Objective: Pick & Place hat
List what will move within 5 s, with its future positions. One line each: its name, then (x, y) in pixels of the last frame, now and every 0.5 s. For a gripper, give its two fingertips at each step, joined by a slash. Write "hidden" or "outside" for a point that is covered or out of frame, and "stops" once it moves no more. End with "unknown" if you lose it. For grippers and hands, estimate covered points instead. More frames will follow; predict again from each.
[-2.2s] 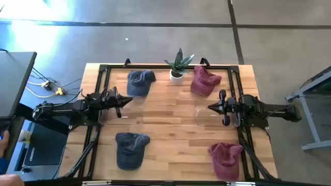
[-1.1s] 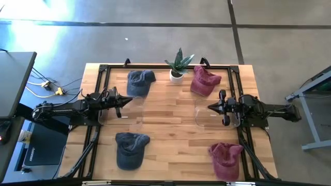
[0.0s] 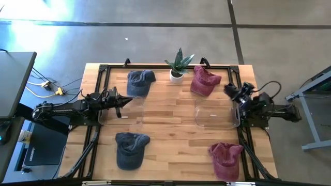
maroon baseball cap: (226, 161) (226, 161) (226, 161) (226, 161) (223, 162) (216, 161) (207, 159) (192, 150) stops
robot's right gripper: (226, 86)/(226, 85) (210, 108)/(210, 108) (221, 158)/(220, 155) (234, 151)/(236, 145) (230, 154)/(233, 148) (227, 156)/(227, 155) (206, 144)/(206, 144) (186, 136)/(186, 136) (184, 136)/(184, 132) (174, 145)/(170, 139) (181, 148)/(175, 144)

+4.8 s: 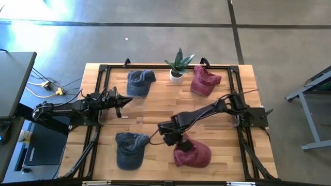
maroon baseball cap: (192, 152) (192, 152) (185, 152) (177, 138) (170, 124) (173, 125) (175, 126) (176, 127) (169, 122) (178, 117) (177, 115)
robot's right gripper: (179, 149)/(173, 144) (181, 147)/(177, 144) (179, 136)/(178, 136) (171, 105)/(171, 105) (176, 138)/(176, 137) (171, 135)/(169, 128) (160, 135)/(156, 128) (163, 133)/(161, 131) (164, 122)/(163, 121) (163, 115)/(163, 108) (174, 138)/(171, 128)

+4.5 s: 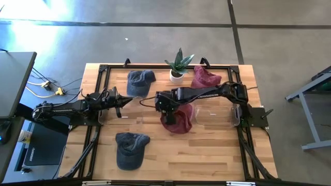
maroon baseball cap: (178, 117) (177, 115) (177, 113) (170, 106) (208, 104) (222, 99) (219, 103) (216, 108) (213, 112) stops
robot's right gripper: (163, 115)/(163, 108) (174, 138)/(171, 128) (174, 127)/(175, 124) (170, 111)/(171, 110) (207, 98)/(207, 98) (216, 95)/(216, 95) (210, 107)/(210, 107) (216, 115)/(220, 114) (220, 125)/(223, 121) (222, 124)/(222, 124) (220, 122)/(221, 121)

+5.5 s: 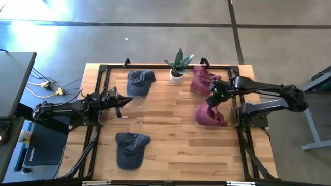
robot's right gripper: (216, 102)/(216, 101) (222, 103)/(222, 103) (221, 113)/(228, 110) (212, 110)/(214, 109) (217, 108)/(218, 108) (220, 102)/(220, 102) (225, 101)/(228, 99) (224, 125)/(224, 124) (226, 122)/(226, 122) (217, 100)/(217, 100) (223, 108)/(223, 108)

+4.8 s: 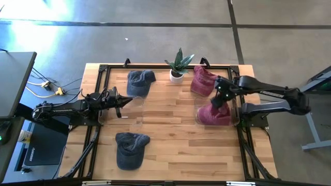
robot's left gripper: (133, 99)/(133, 99) (133, 99)/(133, 99) (133, 99)/(133, 99) (133, 99)/(133, 99) (133, 99)/(133, 99) (126, 85)/(126, 85) (135, 80)/(135, 80) (128, 70)/(134, 73) (132, 69)/(136, 71) (138, 75)/(139, 76) (140, 71)/(140, 72)
robot's right gripper: (219, 101)/(219, 101) (220, 100)/(220, 100) (222, 111)/(222, 111) (209, 98)/(209, 98) (176, 97)/(177, 96) (170, 99)/(171, 98) (170, 97)/(171, 95) (172, 106)/(171, 104) (173, 109)/(172, 107) (172, 113)/(172, 112) (176, 103)/(176, 101)

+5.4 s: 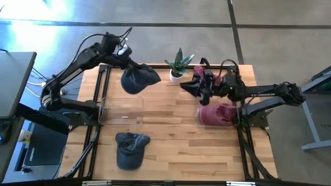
blue baseball cap: (139, 79) (149, 81) (156, 83) (166, 93) (177, 111) (177, 116) (177, 115) (177, 114) (177, 112) (176, 105) (175, 98)
robot's left gripper: (142, 67)/(142, 67) (153, 70)/(153, 70) (156, 71)/(156, 71) (157, 74)/(157, 80) (173, 87)/(170, 98) (175, 96)/(169, 105) (178, 98)/(173, 107) (180, 103)/(173, 111) (178, 106)/(173, 112) (173, 110)/(172, 111) (170, 100)/(170, 100)
robot's right gripper: (181, 86)/(180, 84) (177, 77)/(179, 70) (169, 87)/(168, 83) (176, 95)/(175, 94) (177, 105)/(177, 104) (177, 106)/(177, 106) (177, 106)/(177, 106) (179, 109)/(179, 108) (179, 108)/(179, 108) (176, 104)/(176, 104) (177, 94)/(177, 94)

